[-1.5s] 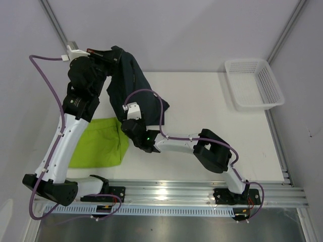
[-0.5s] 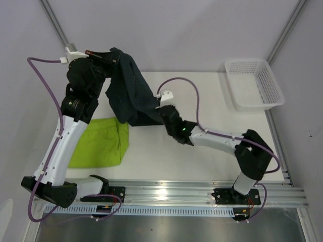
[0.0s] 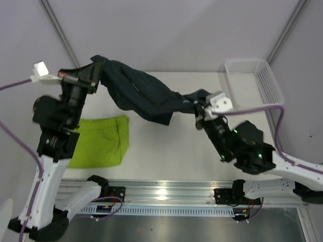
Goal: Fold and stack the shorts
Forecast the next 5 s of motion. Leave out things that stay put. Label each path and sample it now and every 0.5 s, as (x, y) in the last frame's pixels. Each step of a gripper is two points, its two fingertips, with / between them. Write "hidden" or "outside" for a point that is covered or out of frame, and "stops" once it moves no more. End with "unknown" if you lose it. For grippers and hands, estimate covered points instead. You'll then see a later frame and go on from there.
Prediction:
dark navy shorts: (146, 92) (147, 80) (148, 68) (151, 55) (160, 51) (162, 57) (164, 55) (167, 48) (170, 46) (175, 75) (169, 102)
robot's left gripper: (102, 59)/(102, 59) (68, 62)/(68, 62) (105, 29)/(105, 29) (111, 7)/(111, 7) outside (123, 25)/(123, 25) (59, 43)/(59, 43) (101, 36)/(101, 36) outside (137, 80)/(137, 80) (141, 113)/(141, 113)
robot's right gripper: (191, 97)/(191, 97) (162, 103)/(162, 103) (174, 41)/(174, 41) (211, 8)/(211, 8) outside (227, 15)/(227, 15) (265, 26)/(265, 26) (242, 14)/(242, 14) outside (217, 69)/(217, 69) (207, 106)/(207, 106)

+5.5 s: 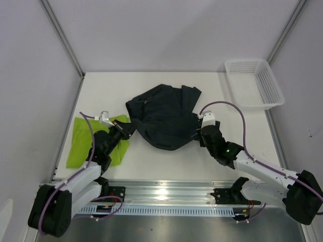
dark navy shorts: (165, 116) (168, 123) (172, 126) stops
robot's left gripper: (138, 123)/(138, 123) (129, 142)/(138, 139) (124, 133)/(135, 128) (126, 118)/(136, 110) (132, 106)/(139, 101) (133, 106)/(136, 104) (134, 106)/(134, 106) stops
robot's right gripper: (202, 133)/(202, 133) (207, 137)/(212, 136) (200, 128)/(211, 127) (187, 99)/(195, 101) (186, 89)/(192, 90) (189, 90)/(191, 91) (199, 92)/(199, 92) (200, 89)/(205, 91) (186, 93)/(191, 93) (188, 96)/(193, 97) (192, 96)/(192, 96)

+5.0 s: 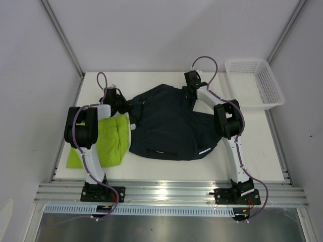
dark navy shorts: (172, 126) (181, 126) (183, 125) stops
robot's left gripper: (133, 107)/(133, 107) (131, 108)/(131, 108) (131, 106)/(138, 98) (140, 97)/(149, 90) (147, 98)/(147, 98) (142, 101)/(146, 97) (141, 106)/(146, 100) (142, 107)/(147, 102) (142, 104)/(147, 99) (143, 100)/(148, 95) (141, 104)/(146, 99)
robot's right gripper: (192, 96)/(192, 96) (206, 100)/(206, 100) (202, 98)/(202, 98) (200, 97)/(200, 97) stops

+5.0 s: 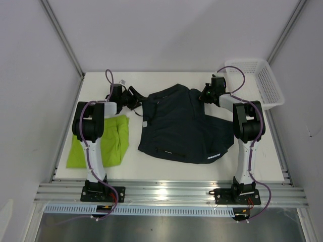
dark navy shorts: (183, 126) (183, 126) (183, 125) (179, 125) (175, 125) (175, 123) (176, 121) stops
robot's left gripper: (141, 104)/(146, 99) (145, 102)/(149, 97) (149, 100)/(150, 98) (144, 98)/(144, 98) (131, 97)/(131, 97) (130, 100)/(130, 100) stops
robot's right gripper: (197, 98)/(197, 98) (197, 98)/(197, 98) (197, 99)/(197, 99) (197, 99)/(197, 99) (202, 101)/(202, 101) (210, 101)/(210, 101) (218, 106)/(218, 106) (204, 81)/(214, 85) (195, 96)/(204, 95) (199, 96)/(199, 96) (215, 92)/(215, 92)

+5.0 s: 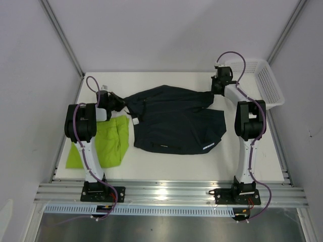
dark navy shorts: (176, 120) (176, 120) (177, 121) (177, 121) (177, 121) (177, 122) (178, 124) (178, 127) (178, 129) (177, 131) (176, 132)
robot's left gripper: (129, 101)/(129, 101) (130, 101)/(130, 101) (127, 106)/(132, 99) (138, 77)/(150, 72) (170, 98)/(181, 97) (173, 107)/(185, 107) (174, 111)/(186, 111) (176, 115)/(188, 115) (174, 118)/(186, 118) (172, 120)/(184, 120) (172, 120)/(184, 120)
robot's right gripper: (214, 92)/(214, 92) (213, 90)/(219, 92) (190, 84)/(195, 85) (195, 93)/(201, 93) (192, 91)/(197, 91) (191, 90)/(192, 90) (193, 83)/(193, 83) (191, 81)/(196, 80) (191, 89)/(198, 86) (187, 101)/(192, 97) (189, 102)/(189, 101)

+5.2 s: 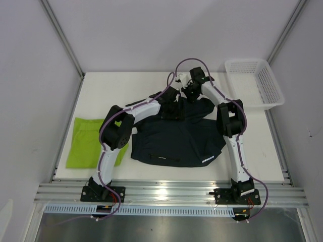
dark navy shorts: (176, 132) (178, 129) (180, 124) (181, 126) stops
robot's right gripper: (189, 101)/(189, 101) (193, 83)/(193, 83) (189, 74)/(197, 70) (199, 83)/(203, 81) (196, 89)/(200, 86) (199, 90)/(199, 90) (210, 86)/(210, 86) (207, 85)/(211, 85) (202, 86)/(204, 86) (201, 90)/(205, 89) (203, 89)/(204, 89)

